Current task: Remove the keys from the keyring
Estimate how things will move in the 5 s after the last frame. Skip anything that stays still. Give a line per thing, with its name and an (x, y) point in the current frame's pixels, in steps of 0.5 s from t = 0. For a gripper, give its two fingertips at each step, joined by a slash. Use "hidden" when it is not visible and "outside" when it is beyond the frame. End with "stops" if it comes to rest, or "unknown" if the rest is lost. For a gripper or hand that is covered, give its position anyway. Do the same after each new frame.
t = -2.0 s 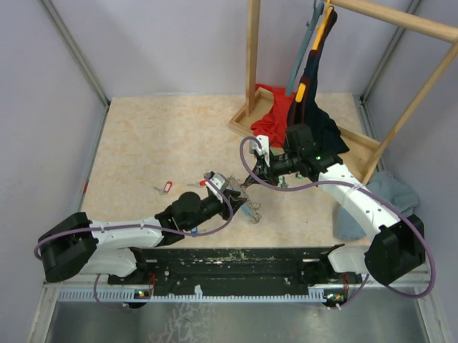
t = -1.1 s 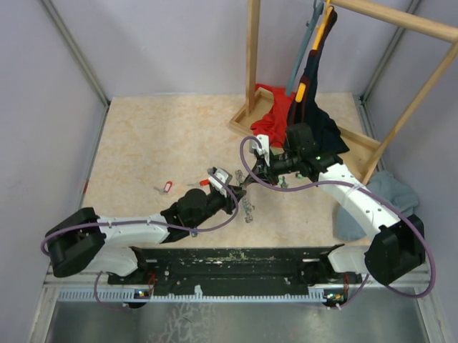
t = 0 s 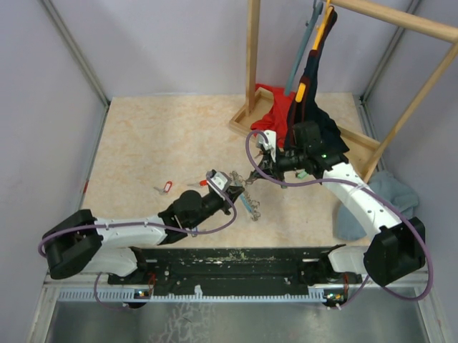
large metal keyring with blue handle: (245, 197) (242, 197) (240, 196) (239, 196) (240, 196) (242, 196) (242, 198) (247, 199) (252, 202) (252, 204) (253, 206)
key with red tag: (250, 182) (248, 182) (247, 183) (246, 184) (246, 186) (246, 187) hidden hidden hidden (257, 197) (256, 197)
robot's left gripper: (244, 188)/(244, 188) (240, 188)/(240, 188) (238, 186)/(238, 186) (237, 184)/(237, 184) (239, 184)/(239, 184) (240, 185)/(240, 185) (241, 185)/(241, 185) (237, 187)/(240, 191) (241, 195)/(244, 201) (249, 195)/(251, 200) (252, 192)/(253, 195)
robot's right gripper: (252, 175)/(252, 174) (250, 176)/(250, 176) (248, 179)/(248, 178) (248, 180)/(248, 178) (248, 185)/(247, 176) (246, 186)/(245, 180) (243, 187)/(243, 184) (244, 188)/(244, 188) (252, 192)/(252, 192) stops

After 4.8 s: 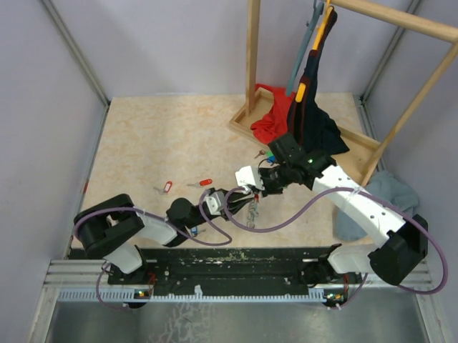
large metal keyring with blue handle: (253, 206) (254, 206) (255, 206) (255, 207) (254, 205) (252, 205) (247, 202) (244, 194) (244, 193) (246, 195) (251, 197)
robot's left gripper: (251, 193)/(253, 197) (253, 191)/(254, 194) (253, 191)/(254, 193) (254, 193)/(254, 194) (254, 194)/(254, 194) (250, 195)/(250, 195) (245, 191)/(245, 191) (243, 184)/(243, 184) (243, 183)/(243, 183) (244, 183)/(244, 183) (238, 188)/(242, 197)
robot's right gripper: (255, 192)/(255, 191) (255, 193)/(254, 192) (255, 192)/(255, 192) (255, 192)/(255, 191) (255, 193)/(255, 192) (259, 190)/(258, 180) (253, 194)/(250, 183) (249, 188)/(247, 179) (248, 187)/(246, 181) (246, 183)/(246, 182) (253, 187)/(253, 187)

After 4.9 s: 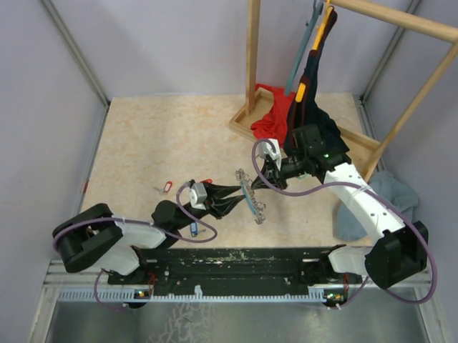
large metal keyring with blue handle: (250, 197) (261, 200) (266, 204) (264, 205) (263, 203) (264, 205) (264, 206) (260, 205) (254, 204) (250, 202) (248, 200)
robot's left gripper: (241, 187)/(245, 194) (240, 190)/(244, 200) (253, 192)/(255, 198) (258, 191)/(259, 194) (260, 193)/(261, 196) (260, 193)/(261, 197) (261, 195)/(262, 197) (261, 197)/(261, 197) (252, 193)/(252, 193) (249, 191)/(249, 191) (248, 191)/(248, 191)
robot's right gripper: (251, 187)/(251, 186) (260, 191)/(260, 190) (264, 191)/(264, 190) (264, 193)/(263, 192) (264, 193)/(264, 192) (263, 194)/(262, 193) (262, 194)/(262, 193) (262, 197)/(260, 190) (261, 197)/(258, 183) (252, 191)/(251, 185) (252, 192)/(251, 187)

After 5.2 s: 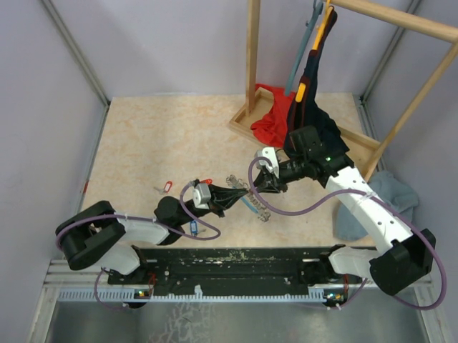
large metal keyring with blue handle: (248, 199) (248, 199) (247, 199) (244, 200) (239, 196) (233, 184) (227, 171) (220, 163) (212, 161) (205, 159) (201, 158)
key with red tag: (251, 191) (251, 190) (251, 189) (252, 188) (257, 186) (264, 184) (272, 182) stops
robot's left gripper: (248, 191)/(248, 191) (247, 190)/(247, 190) (246, 190)/(246, 190) (245, 190)/(245, 190) (234, 185)/(234, 185) (222, 171)/(222, 171) (219, 163)/(219, 163) (203, 145)/(203, 145) (177, 148)/(184, 141) (180, 136)/(195, 138) (171, 120)/(183, 137)
robot's right gripper: (252, 191)/(251, 187) (252, 190)/(251, 188) (252, 189)/(252, 188) (252, 187)/(252, 186) (261, 178)/(261, 177) (273, 178)/(274, 177) (269, 171)/(275, 159) (266, 171)/(272, 159) (266, 171)/(271, 159) (274, 154)/(292, 134) (292, 120)/(321, 95)

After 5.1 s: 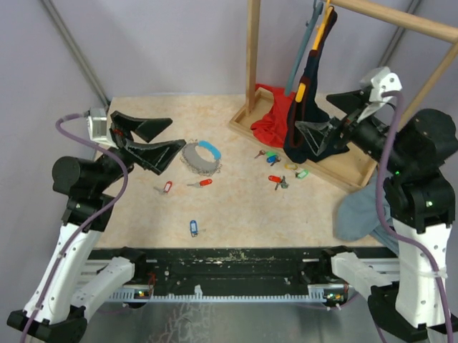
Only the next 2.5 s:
robot's left gripper: (171, 120)/(183, 139) (170, 129)/(181, 149) stops

